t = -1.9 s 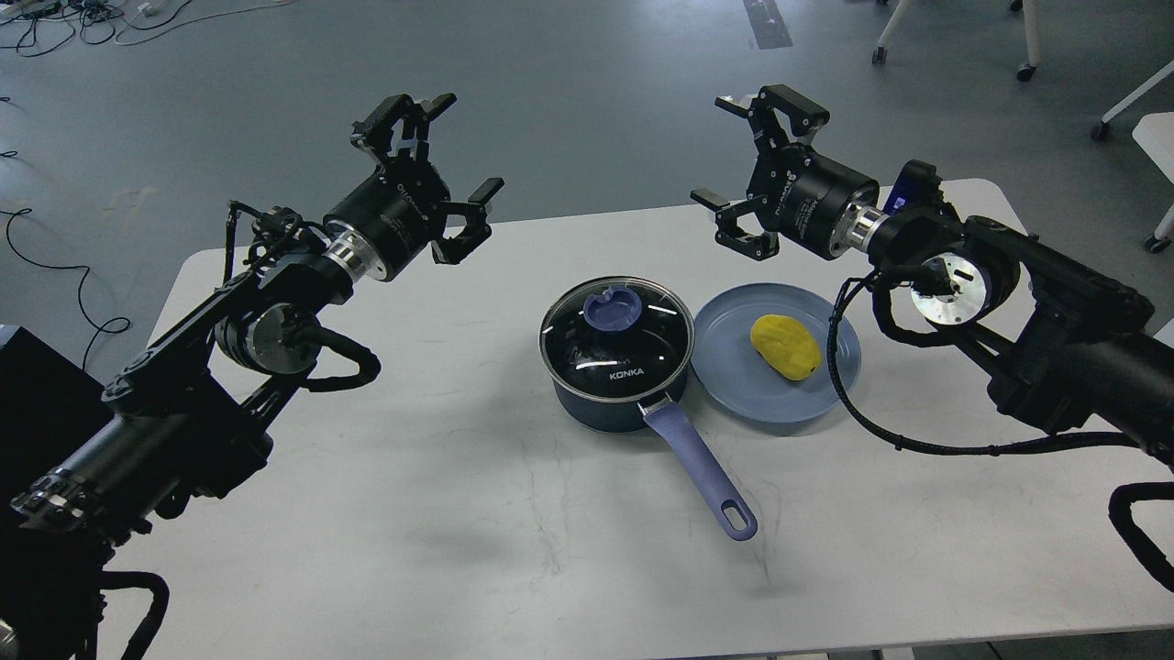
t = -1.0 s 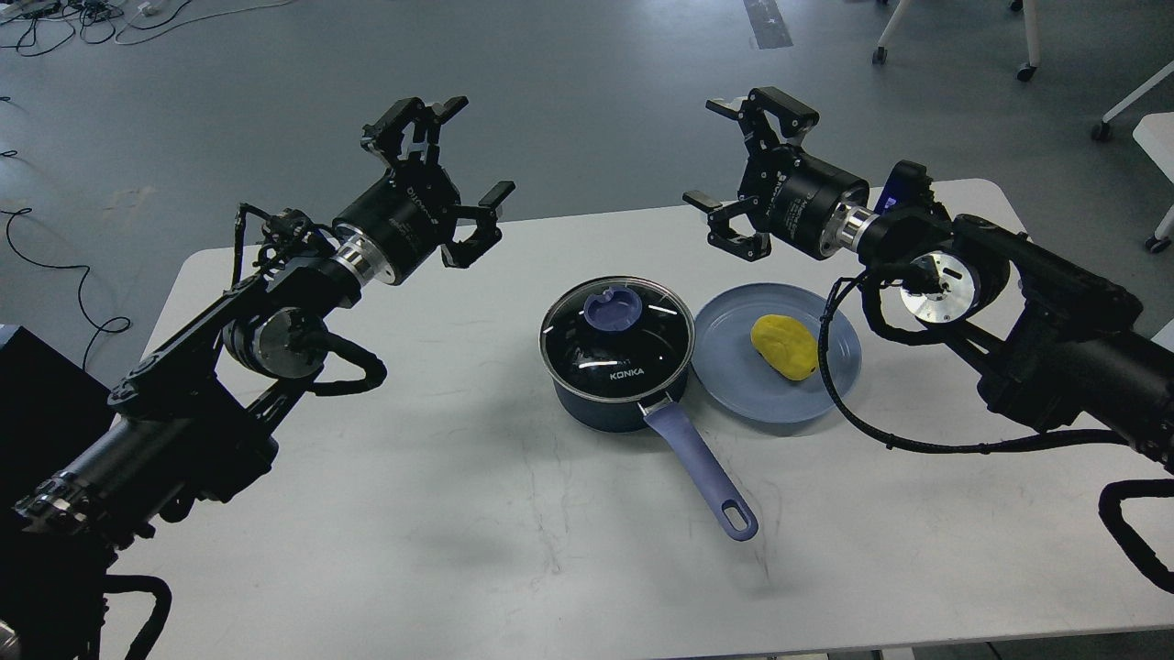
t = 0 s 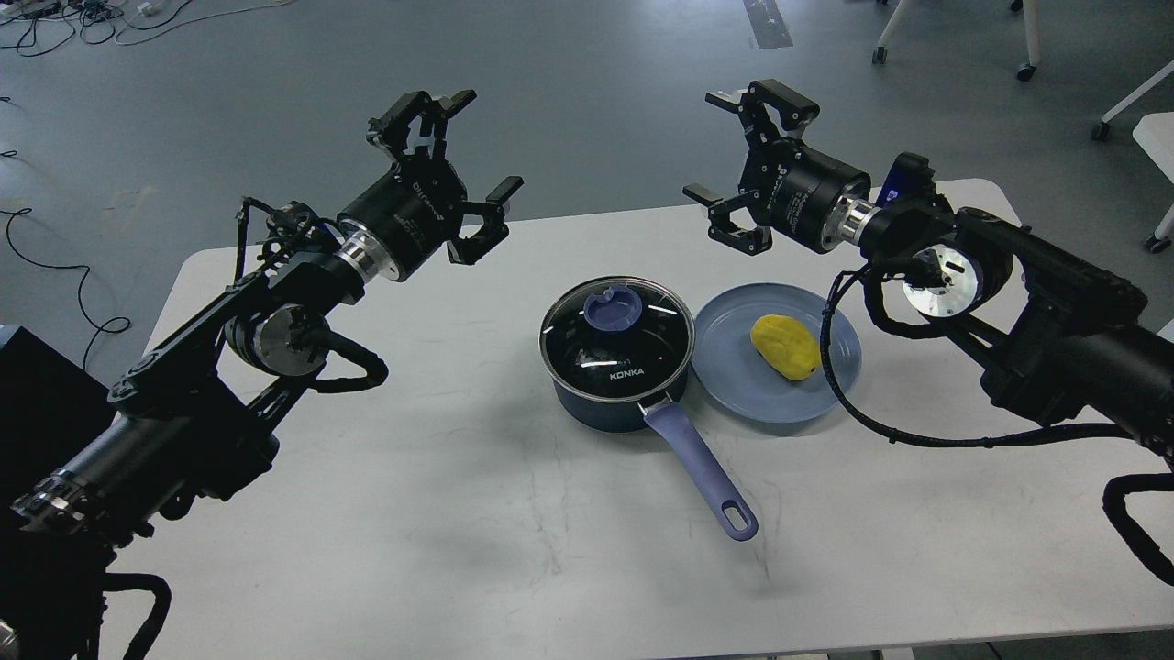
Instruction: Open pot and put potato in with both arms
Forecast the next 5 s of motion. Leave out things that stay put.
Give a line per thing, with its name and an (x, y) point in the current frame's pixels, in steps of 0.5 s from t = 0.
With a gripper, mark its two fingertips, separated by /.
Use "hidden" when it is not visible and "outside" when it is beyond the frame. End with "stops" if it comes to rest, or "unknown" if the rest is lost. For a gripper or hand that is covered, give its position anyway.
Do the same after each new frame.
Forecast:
glass lid with blue knob: (616, 337) (616, 337) (616, 337) (616, 337) (616, 337) (616, 337) (616, 337) (620, 339) (618, 336) (623, 327) (539, 260)
robot's left gripper: (470, 91)/(517, 170) (493, 71)/(503, 143) (580, 89)/(543, 119) (652, 216)/(597, 175) (685, 319)/(642, 255) (680, 333)/(638, 273) (653, 337)/(608, 287) (656, 352)/(615, 306) (635, 328)/(623, 315) (635, 322)/(625, 312) (580, 237)/(570, 226)
robot's right gripper: (706, 96)/(682, 182) (727, 81)/(700, 169) (826, 42)/(787, 131) (948, 16)/(890, 105) (984, 23)/(924, 110) (1000, 29)/(939, 116) (998, 31)/(938, 118) (1002, 39)/(942, 125) stops

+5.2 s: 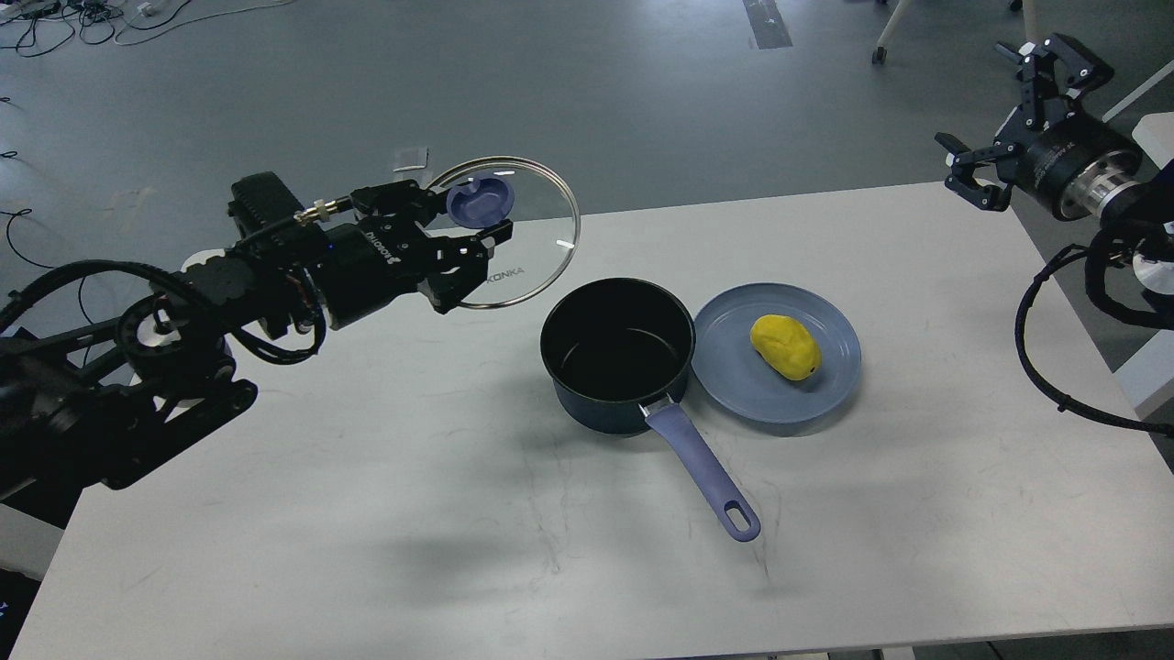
glass lid with blue knob: (501, 231) (347, 269) (356, 379) (378, 397) (393, 409) (398, 427) stops
robot's left gripper: (516, 223)/(505, 212) (359, 249)/(346, 241) (367, 363)/(355, 356) (397, 385)/(384, 379) (410, 395)/(386, 385) (416, 412)/(373, 393) (417, 404)/(364, 383) (292, 117)/(253, 142) (324, 12)/(368, 106) (375, 25)/(426, 116) (365, 46)/(415, 135)
robot's right gripper: (1000, 42)/(940, 127) (992, 42)/(934, 127) (1001, 45)/(943, 130) (1003, 47)/(944, 131) (1007, 42)/(948, 127) (1019, 37)/(959, 124) (1034, 21)/(972, 110) outside/(946, 89) (901, 9)/(890, 97) (784, 142)/(827, 166) (755, 280)/(804, 266)

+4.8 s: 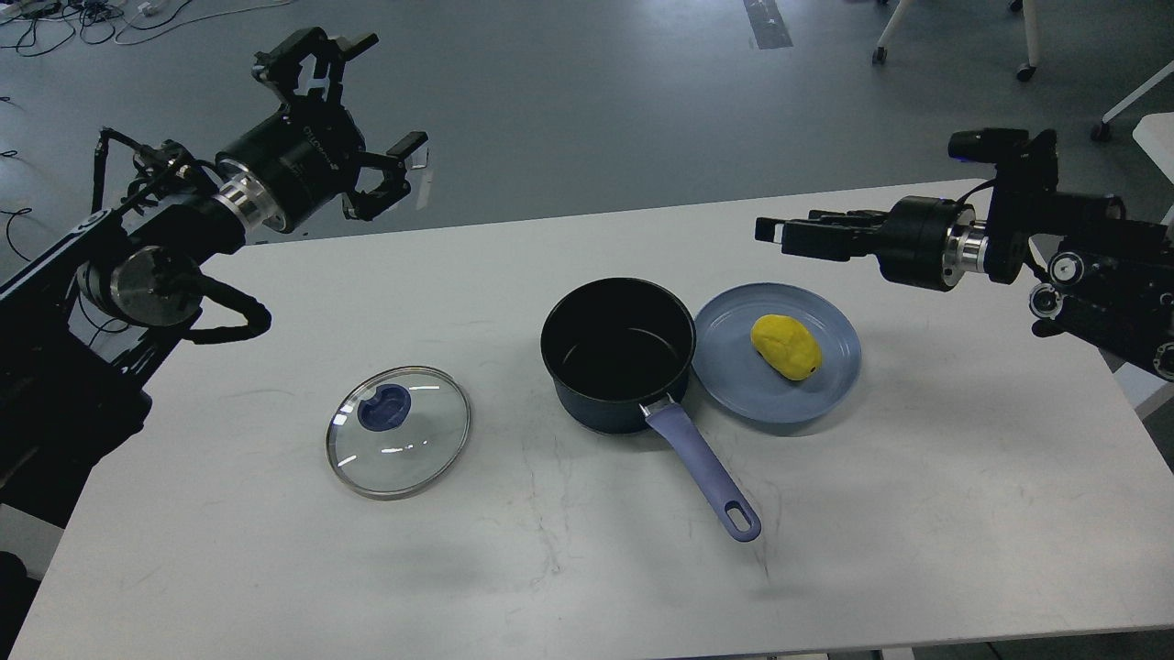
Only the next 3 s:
yellow potato: (785, 346) (785, 346) (784, 343) (776, 341) (680, 284) (603, 303) (614, 323)
robot's left gripper: (368, 36)/(418, 126) (355, 48)/(406, 136) (351, 46)/(403, 135) (348, 43)/(401, 131) (344, 44)/(397, 132) (335, 39)/(388, 128) (348, 60)/(397, 146)
robot's right gripper: (753, 246)/(801, 239) (745, 325)/(793, 305) (751, 345)/(799, 324) (762, 360)/(776, 353) (727, 267)/(740, 259) (580, 350)/(623, 304) (583, 296)/(633, 263)

